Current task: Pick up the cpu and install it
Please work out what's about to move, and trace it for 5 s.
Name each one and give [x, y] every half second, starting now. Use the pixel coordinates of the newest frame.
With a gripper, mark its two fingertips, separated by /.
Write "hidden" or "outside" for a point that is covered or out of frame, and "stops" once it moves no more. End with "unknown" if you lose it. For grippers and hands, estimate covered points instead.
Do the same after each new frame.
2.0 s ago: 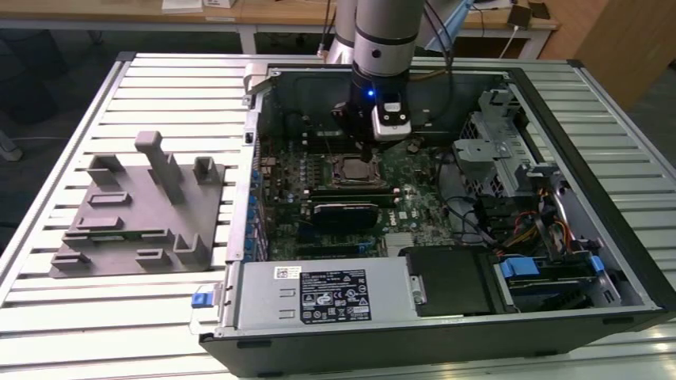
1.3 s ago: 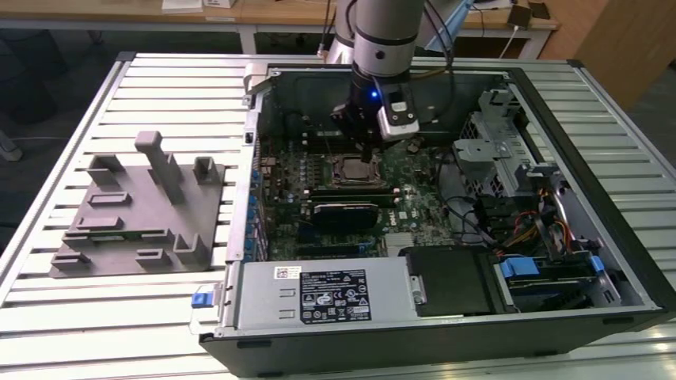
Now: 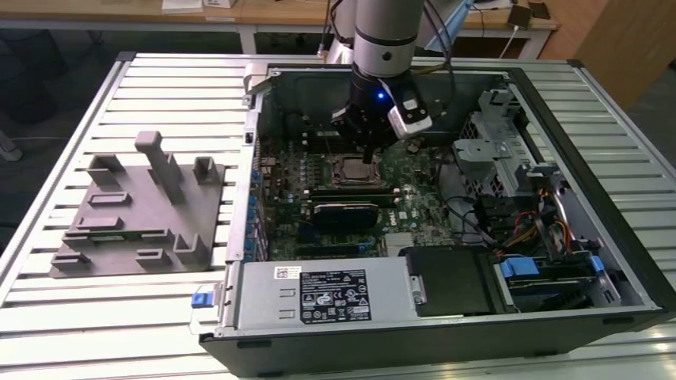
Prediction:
gripper: [366, 164]/[366, 164] [366, 165]/[366, 165] [364, 165]/[364, 165] [361, 167]/[361, 167] [355, 168]/[355, 168] [351, 170]/[350, 170] [348, 171]/[347, 171] [346, 172]/[346, 172] [343, 172]/[343, 172] stops

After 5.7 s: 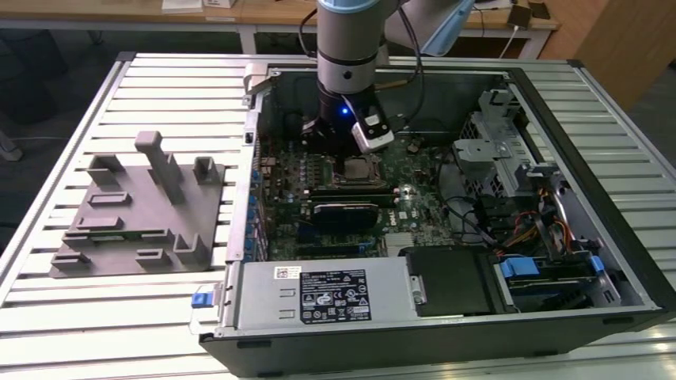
gripper: [340, 172]/[340, 172] [340, 172]/[340, 172] [340, 172]/[339, 172] [339, 173]/[339, 173] [339, 172]/[339, 172] [339, 170]/[339, 170] [340, 166]/[339, 166] [340, 161]/[340, 161] [341, 159]/[340, 159] [341, 159]/[340, 159] [348, 159]/[348, 159]

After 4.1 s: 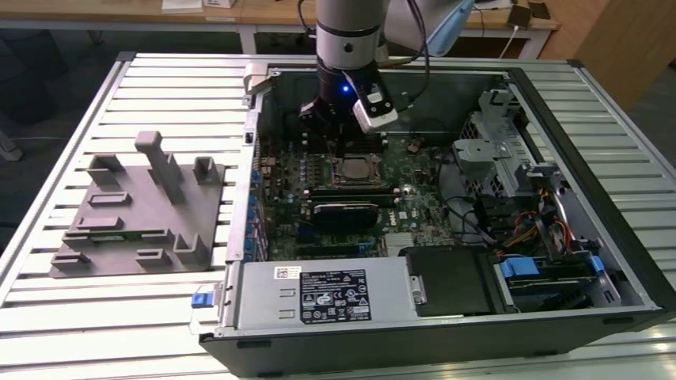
gripper: [341, 159]/[340, 159] [341, 159]/[341, 159] [350, 158]/[350, 158] [360, 158]/[360, 158] [363, 158]/[362, 158] [363, 155]/[363, 155] [363, 155]/[363, 155] [363, 155]/[363, 155] [363, 155]/[363, 155] [362, 155]/[362, 155] [357, 155]/[356, 155]

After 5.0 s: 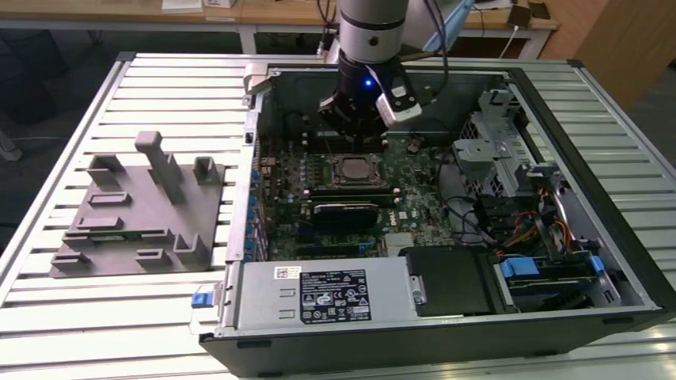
gripper: [357, 155]/[356, 155] [350, 155]/[349, 155] [342, 155]/[342, 155] [333, 155]/[333, 155] [325, 156]/[325, 156] [320, 155]/[319, 155] [318, 152]/[318, 152] [316, 148]/[316, 148] [315, 144]/[315, 144] [315, 140]/[314, 140] [315, 138]/[314, 138]

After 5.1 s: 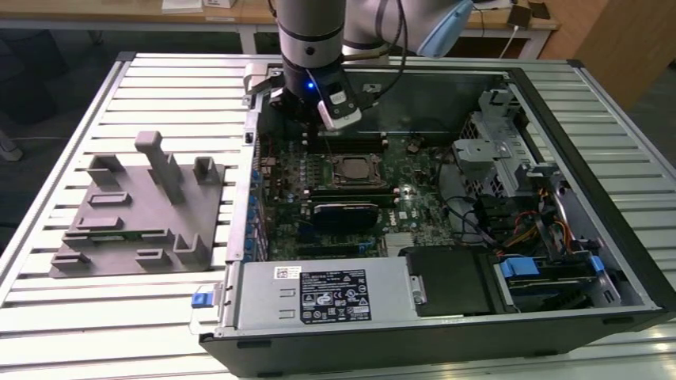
metal CPU socket lever: [327, 142] [327, 142] [330, 142] [334, 141] [339, 143] [345, 145] [351, 147] stops
gripper: [315, 138]/[314, 138] [315, 138]/[315, 138] [321, 138]/[321, 138] [329, 138]/[328, 138] [332, 138]/[332, 138] [332, 138]/[332, 138] [334, 138]/[334, 138] [337, 139]/[336, 139] [339, 140]/[339, 140] [342, 141]/[342, 141] [345, 142]/[345, 142]

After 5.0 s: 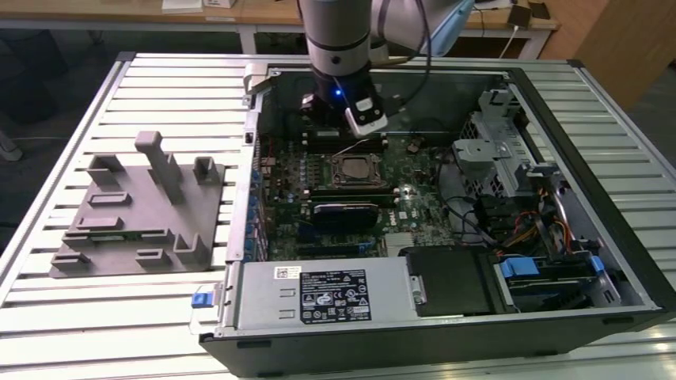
gripper: [345, 142]/[345, 142] [348, 143]/[348, 143] [350, 143]/[350, 143] [352, 144]/[352, 144] [355, 145]/[354, 145] [356, 145]/[356, 145] [356, 146]/[356, 146] [357, 148]/[357, 148] stops

